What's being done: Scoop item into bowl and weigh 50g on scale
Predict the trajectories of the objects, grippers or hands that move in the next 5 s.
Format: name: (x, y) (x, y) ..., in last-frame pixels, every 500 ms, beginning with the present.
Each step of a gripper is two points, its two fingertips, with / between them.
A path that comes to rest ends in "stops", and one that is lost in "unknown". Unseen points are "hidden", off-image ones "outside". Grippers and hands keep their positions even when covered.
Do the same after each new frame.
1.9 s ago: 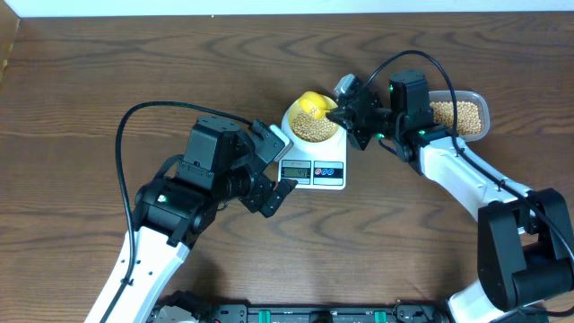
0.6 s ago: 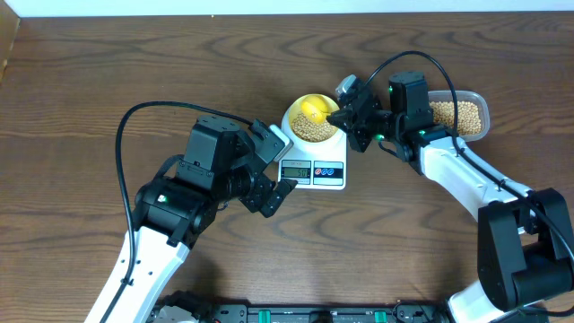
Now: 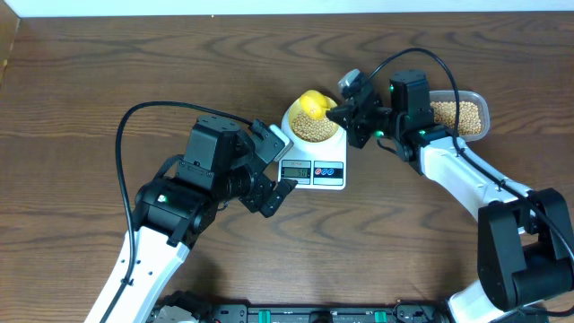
yellow measuring scoop: (325, 108) (345, 87) (391, 79) (426, 83) (442, 92) (454, 103) (461, 108) (466, 110) (470, 114) (468, 121) (461, 123)
robot's right gripper: (329, 113)/(329, 113) (348, 90)/(348, 90) (397, 78)/(397, 78) (434, 89)/(434, 89) (446, 98)/(446, 98) (457, 104)/(457, 104) (465, 111)/(465, 111) (469, 112)/(469, 112) (468, 116)/(468, 116) (467, 116)/(467, 116) (459, 116)/(459, 117)

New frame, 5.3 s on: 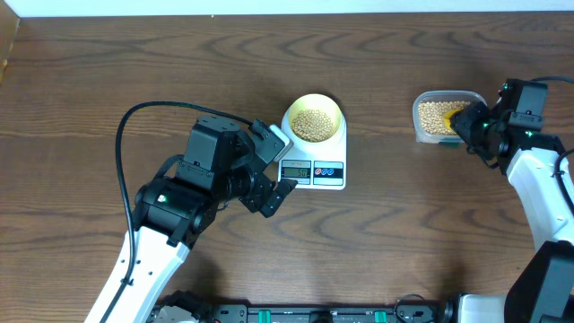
robot's right gripper: (454, 116)/(467, 129) (447, 109)/(476, 138) (441, 122)/(477, 143) (448, 117)/(490, 132) (450, 126)/(493, 138) (452, 130)/(501, 129) stops

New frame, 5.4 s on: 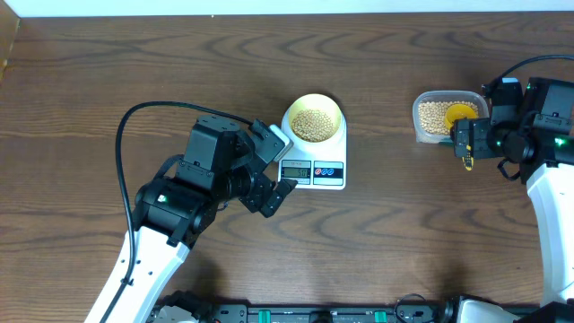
robot's left gripper: (263, 150)/(295, 183) (263, 150)/(295, 183) (263, 151)/(294, 184) (264, 157)/(295, 187) (265, 183)/(300, 202) (257, 184)/(295, 199) (259, 176)/(298, 189) stops

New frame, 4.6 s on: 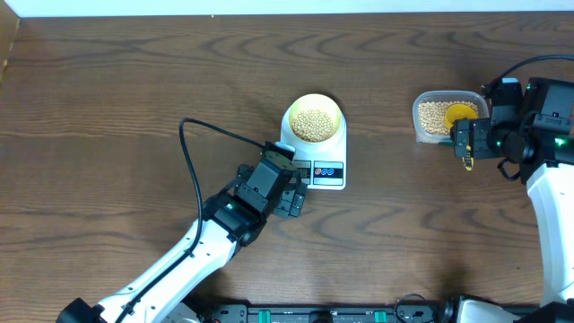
robot's left gripper: (260, 173)/(299, 186) (260, 172)/(299, 186) (255, 177)/(294, 191) (231, 192)/(271, 204) (210, 191)/(250, 198) (191, 181)/(234, 186) (181, 181)/(224, 183) (172, 182)/(215, 181) stops

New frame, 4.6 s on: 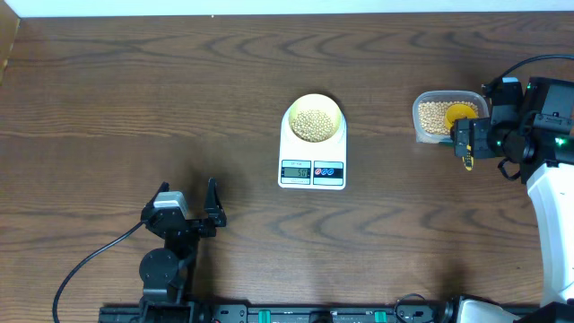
robot's right gripper: (453, 131)/(501, 127) (453, 131)/(501, 127) (453, 131)/(501, 127) (450, 164)/(499, 161) (439, 168)/(492, 162) (427, 173)/(479, 165) (427, 184)/(478, 177) (436, 182)/(488, 180) (443, 178)/(494, 181) stops

